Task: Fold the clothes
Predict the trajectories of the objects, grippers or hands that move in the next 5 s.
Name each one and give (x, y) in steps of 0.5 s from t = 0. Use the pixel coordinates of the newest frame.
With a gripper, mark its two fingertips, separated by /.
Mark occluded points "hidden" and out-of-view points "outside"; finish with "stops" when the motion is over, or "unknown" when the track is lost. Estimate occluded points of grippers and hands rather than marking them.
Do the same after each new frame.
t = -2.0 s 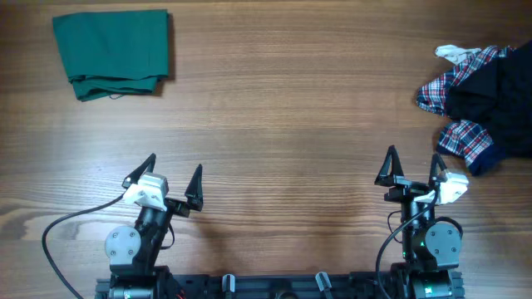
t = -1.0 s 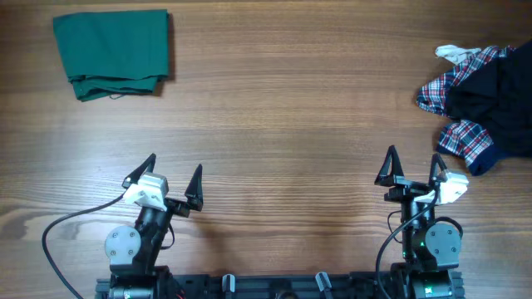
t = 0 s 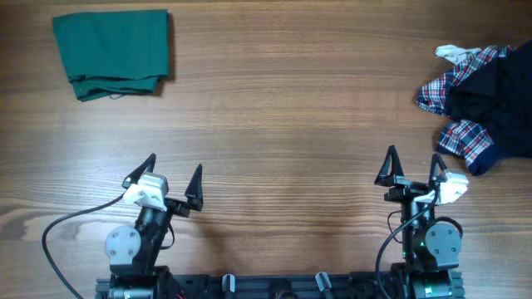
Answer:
robot's right gripper: (393, 147)/(434, 154) (393, 147)/(433, 154) (393, 147)/(434, 154) (393, 147)/(434, 154) (393, 147)/(434, 154) (402, 143)/(429, 150) (426, 106)/(477, 115) (496, 40)/outside (478, 69)/(515, 89) (476, 76)/(499, 90) (485, 85)/(485, 85)

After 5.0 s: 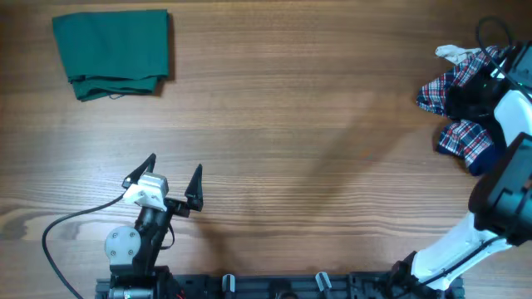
black T-shirt: (502, 98) (468, 99) (434, 99) (401, 100) (361, 109) (317, 128) (307, 131) (296, 133) stops
robot's left gripper: (154, 155)/(197, 164) (154, 155)/(197, 164) (154, 155)/(197, 164) (154, 155)/(197, 164) (154, 155)/(197, 164) (165, 153)/(207, 169) (165, 155)/(206, 170) (165, 156)/(206, 170) (169, 159)/(208, 171) (182, 159)/(219, 178) (208, 161)/(236, 199)
robot's right gripper: (485, 85)/(485, 85) (526, 39)/(526, 39) (508, 26)/(508, 26) (384, 30)/(384, 30) (328, 37)/(328, 37) (291, 69)/(291, 68) (255, 54)/(255, 54) (222, 68)/(237, 64) (277, 119)/(288, 111) (271, 135)/(285, 119) (324, 101)/(362, 101)

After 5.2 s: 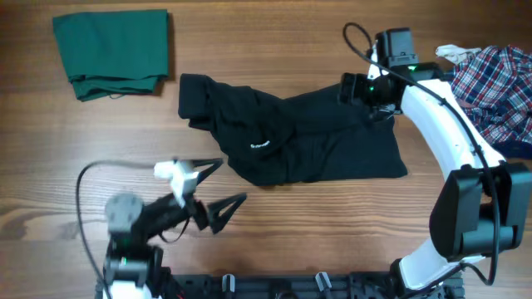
robot's left gripper: (220, 160)/(243, 193) (252, 139)/(272, 145) (234, 138)/(259, 131) (245, 148)/(269, 135) (245, 147)/(268, 131) (256, 144)/(271, 134) (261, 139)/(261, 139) stops
robot's right gripper: (341, 95)/(378, 101) (349, 93)/(385, 107) (380, 95)/(411, 119) (378, 93)/(406, 115) (366, 93)/(394, 114) (367, 90)/(397, 110) (369, 93)/(392, 104) (374, 97)/(397, 104) (372, 101)/(393, 106) (376, 105)/(386, 107) (382, 108)/(386, 109)

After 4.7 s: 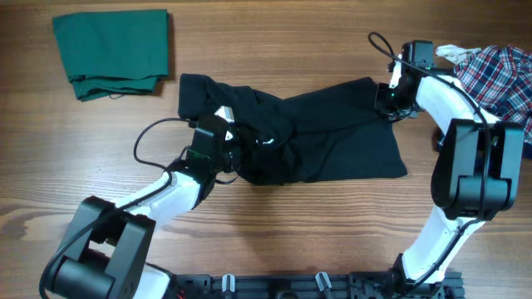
black T-shirt: (298, 134) (298, 134) (300, 131) (302, 128) (303, 127) (304, 128) (309, 128) (317, 126) (308, 128) (299, 128) (288, 127)
robot's left gripper: (260, 139)/(261, 139) (261, 139)/(261, 139) (261, 130)/(261, 130) (260, 118)/(260, 118) (256, 118)/(256, 118) (256, 118)/(256, 118) (253, 103)/(253, 103) (221, 87)/(221, 87) (187, 88)/(187, 88) (125, 93)/(125, 93) (88, 106)/(88, 106)
robot's right gripper: (378, 107)/(386, 109) (384, 107)/(385, 107) (395, 89)/(395, 89) (402, 87)/(403, 88) (411, 74)/(414, 74) (413, 74)/(413, 74) (422, 65)/(422, 65) (454, 55)/(454, 55) (482, 71)/(482, 71) outside outside

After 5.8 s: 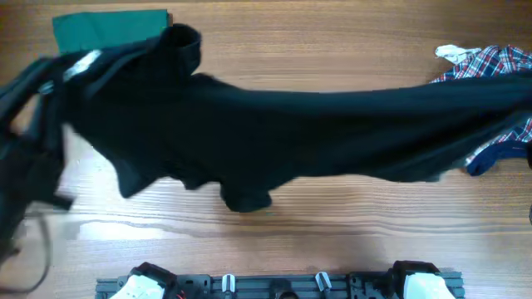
black T-shirt: (270, 125) (280, 111) (290, 96) (293, 88) (290, 94) (288, 99) stops
robot's left gripper: (51, 62)/(51, 62) (40, 60)/(40, 60) (118, 12)/(118, 12) outside outside outside (193, 84)/(233, 83) (222, 126)/(222, 126) (242, 167)/(242, 167) (244, 172)/(244, 172) (241, 179)/(241, 179)
robot's right gripper: outside outside (492, 21)/(492, 21) outside (405, 1)/(407, 2) (386, 1)/(424, 16) (404, 64)/(421, 69) (401, 79)/(401, 79) (396, 96)/(396, 96) (395, 98)/(395, 98) (391, 117)/(391, 117)

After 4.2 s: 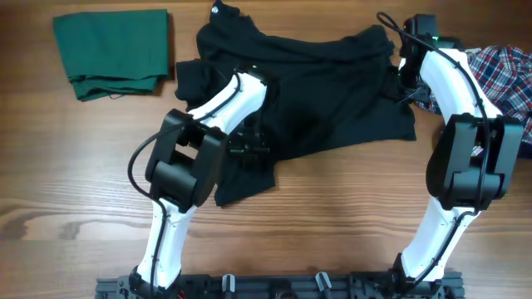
black T-shirt: (288, 99) (288, 99) (288, 103) (286, 109) (279, 118) (274, 125) stops
robot's left gripper: (244, 167)/(244, 167) (243, 174)/(243, 174) (236, 188)/(236, 188) (227, 200)/(228, 200) (214, 222)/(214, 222) (213, 225)/(213, 225) (215, 213)/(215, 213) (219, 188)/(237, 188) (224, 160)/(250, 160) stops
robot's right gripper: (396, 96)/(396, 96) (392, 112)/(392, 112) (392, 127)/(392, 128) (391, 151)/(391, 151) (391, 154)/(391, 154) (394, 163)/(394, 163) (377, 87)/(390, 93) (352, 66)/(370, 77) (347, 73)/(362, 87) (346, 81)/(360, 98) (343, 65)/(361, 84)

